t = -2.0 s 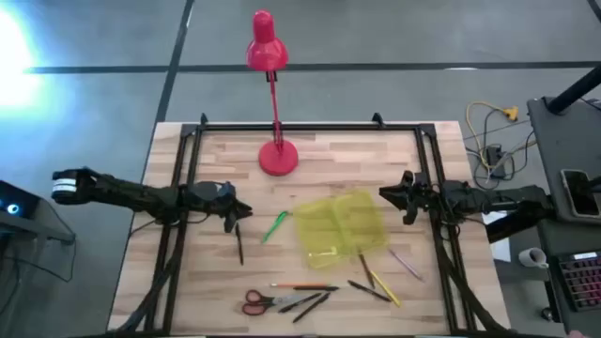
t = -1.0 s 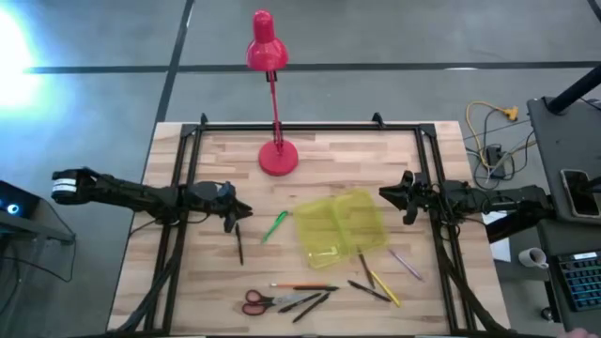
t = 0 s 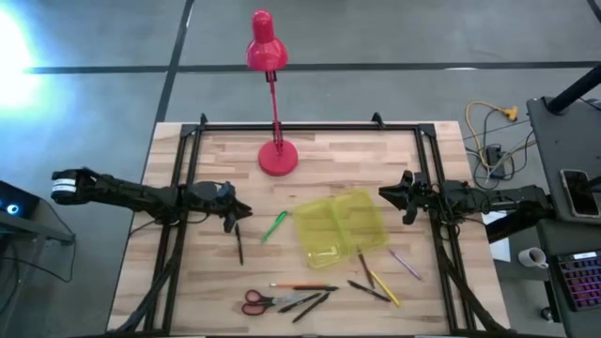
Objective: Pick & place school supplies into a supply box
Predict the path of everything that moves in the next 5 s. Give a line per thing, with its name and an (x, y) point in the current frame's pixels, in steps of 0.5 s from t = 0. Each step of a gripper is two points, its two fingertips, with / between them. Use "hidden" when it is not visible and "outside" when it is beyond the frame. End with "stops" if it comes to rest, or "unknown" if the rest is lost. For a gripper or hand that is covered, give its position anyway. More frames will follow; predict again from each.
purple pen: (406, 265) (406, 265) (406, 265) (406, 265) (406, 265) (406, 265) (406, 265) (403, 264) (382, 256) (329, 228) (328, 235)
robot's right gripper: (378, 193)/(378, 190) (378, 190)/(377, 189) (374, 186)/(374, 187) (379, 204)/(382, 204) (396, 245)/(405, 238) (400, 270)/(409, 261) (400, 265)/(408, 257) (403, 264)/(404, 263) (378, 279)/(379, 278) (325, 224)/(326, 224) (326, 227)/(329, 227)

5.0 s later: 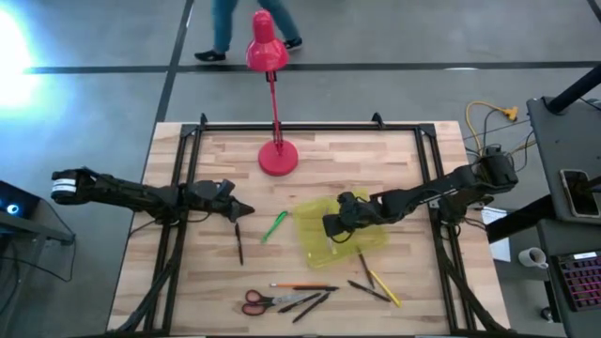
black pen: (239, 244) (239, 244) (239, 244) (239, 244) (239, 244) (239, 244) hidden hidden hidden (289, 207) (308, 216)
robot's left gripper: (253, 209)/(255, 211) (254, 209)/(255, 210) (253, 209)/(255, 211) (257, 212)/(258, 216) (247, 211)/(250, 214) (237, 229)/(242, 230) (232, 237)/(238, 237) (235, 241)/(241, 241) (240, 238)/(240, 238) (282, 218)/(282, 219) (318, 209)/(317, 210)
robot's right gripper: (326, 227)/(329, 227) (342, 242)/(348, 240) (366, 264)/(374, 262) (373, 272)/(381, 270) (378, 262)/(386, 260) (387, 246)/(394, 242) (390, 239)/(395, 233) (392, 238)/(397, 233) (388, 236)/(394, 231) (384, 222)/(389, 216) (387, 223)/(392, 219)

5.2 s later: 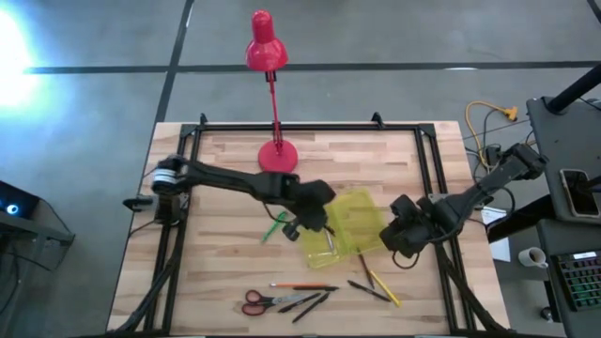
black pen: (320, 222) (315, 233) stops
red-handled scissors: (270, 301) (270, 301) (270, 301) (270, 301) (270, 301) (270, 301) (270, 295) (269, 288) (270, 287) (272, 284) (273, 269)
orange pencil: (299, 284) (299, 284) (299, 284) (299, 284) (299, 284) (299, 284) (299, 275) (299, 263) stops
robot's left gripper: (321, 223)/(321, 224) (321, 233)/(317, 237) (310, 215)/(309, 223) (266, 277)/(262, 285) (262, 298)/(261, 306) (253, 303)/(253, 312) (255, 288)/(256, 296) (255, 285)/(256, 293) (255, 280)/(256, 289) (257, 285)/(257, 289) (254, 277)/(254, 278)

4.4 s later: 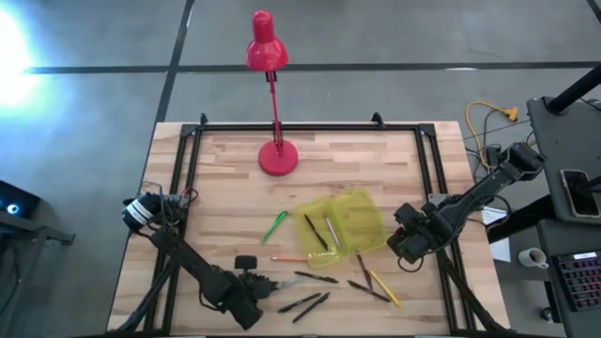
red-handled scissors: (272, 286) (273, 272) (273, 258) (273, 252) (274, 252) (274, 252) (274, 252) (273, 252) (290, 239) (308, 228) (324, 228)
robot's left gripper: (257, 285)/(257, 288) (250, 283)/(250, 286) (275, 241)/(275, 242) (276, 237)/(276, 238) (282, 242)/(281, 255) (288, 249)/(287, 261) (286, 243)/(286, 254) (284, 247)/(284, 252) (286, 247)/(285, 250) (318, 224)/(317, 226) (331, 235)/(329, 237)

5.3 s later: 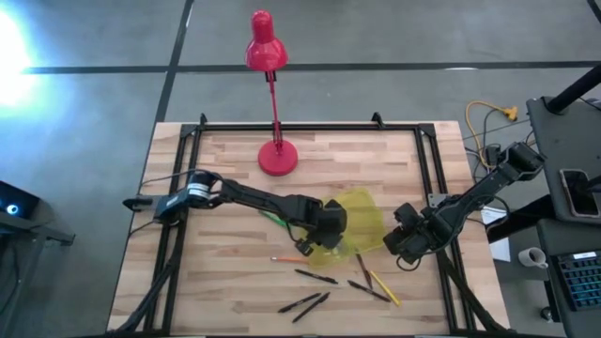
yellow pen: (385, 288) (385, 288) (385, 288) (385, 288) (385, 288) (385, 288) (385, 288) (385, 288) (387, 287) (366, 249) (335, 238)
robot's left gripper: (330, 235)/(328, 237) (325, 233)/(323, 236) (318, 225)/(313, 232) (284, 221)/(280, 228) (277, 212)/(275, 220) stops
robot's right gripper: (395, 232)/(401, 228) (395, 232)/(401, 228) (395, 232)/(401, 228) (396, 230)/(401, 226) (389, 236)/(395, 232) (390, 256)/(395, 252) (389, 283)/(393, 279) (384, 288)/(390, 284) (387, 281)/(388, 281) (364, 231)/(364, 230) (327, 227)/(328, 226)

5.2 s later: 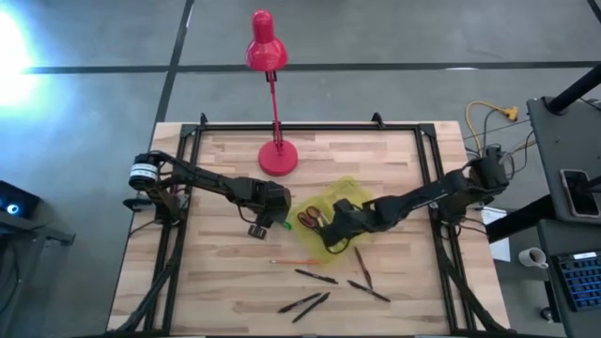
green pen: (274, 220) (274, 220) (277, 217) (295, 220) (324, 230) (332, 233) stops
robot's left gripper: (276, 214)/(273, 221) (275, 217)/(273, 220) (274, 217)/(274, 217) (295, 217)/(295, 217) (323, 223)/(321, 226) (306, 219)/(301, 227) (282, 216)/(279, 225) (267, 214)/(266, 223) stops
robot's right gripper: (326, 234)/(330, 233) (321, 233)/(328, 229) (331, 213)/(337, 209) (362, 198)/(368, 194) (368, 209)/(374, 204) (373, 219)/(379, 214) (373, 242)/(378, 238) (365, 267)/(373, 265) (359, 275)/(368, 272) (365, 267)/(366, 267) (363, 260)/(363, 260)

